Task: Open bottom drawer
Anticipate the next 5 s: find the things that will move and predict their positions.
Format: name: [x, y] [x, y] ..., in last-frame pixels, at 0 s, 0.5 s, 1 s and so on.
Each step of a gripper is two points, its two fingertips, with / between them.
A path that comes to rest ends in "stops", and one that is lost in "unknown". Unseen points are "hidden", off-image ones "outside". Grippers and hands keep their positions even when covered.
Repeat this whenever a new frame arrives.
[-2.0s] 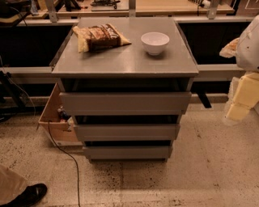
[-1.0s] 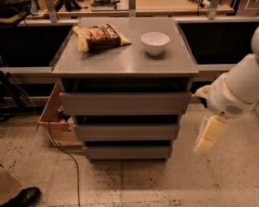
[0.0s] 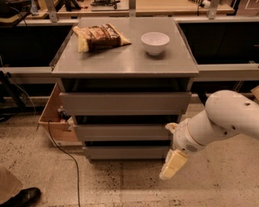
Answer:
robot gripper: [166, 126]/[162, 178] [160, 136]/[154, 181] [154, 145]/[148, 184] [152, 153]/[147, 188] [151, 156]/[145, 189] [152, 157]/[145, 189] [151, 157]/[144, 188] [151, 152]/[143, 181] [152, 148]/[142, 175] [153, 144]/[143, 170] [153, 143]/[143, 166]

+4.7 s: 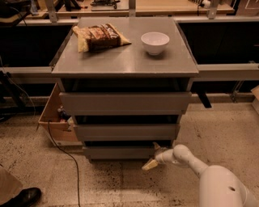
grey bottom drawer: [127, 151] [127, 151] [127, 151] [127, 152] [126, 154] [126, 155] [127, 158] [128, 162] [128, 163] [128, 165] [128, 166]
robot gripper: [154, 143]/[143, 169] [152, 143]/[143, 165] [150, 143]/[142, 160] [147, 145]/[142, 156] [144, 152]/[142, 158] [144, 153]/[143, 159] [144, 157]/[142, 167] [143, 163]/[141, 178] [142, 167]/[141, 190] [141, 172]/[141, 195] [141, 175]/[142, 197]

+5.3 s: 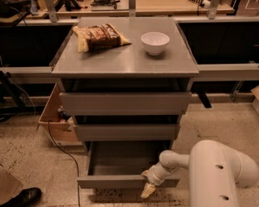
robot gripper: [142, 175]/[143, 197] [142, 179]/[143, 190] [142, 184]/[142, 191] [142, 184]/[143, 191] [142, 184]/[143, 191] [144, 174]/[146, 191] [147, 163]/[149, 190] [144, 169]/[144, 180] [142, 171]/[142, 176] [141, 173]/[142, 175] [139, 175]/[140, 177]

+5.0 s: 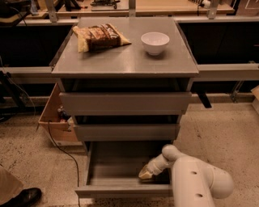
grey bottom drawer: [128, 170] [128, 170] [128, 172] [128, 174] [128, 175] [128, 176] [128, 177] [128, 178] stops
robot gripper: [139, 175]/[140, 177] [138, 181]/[139, 183] [137, 185]/[138, 188] [136, 189]/[137, 191] [136, 191]/[137, 194] [136, 193]/[137, 196] [137, 197]/[138, 200] [137, 199]/[139, 201] [139, 201]/[140, 203] [142, 199]/[143, 201] [149, 189]/[149, 192]

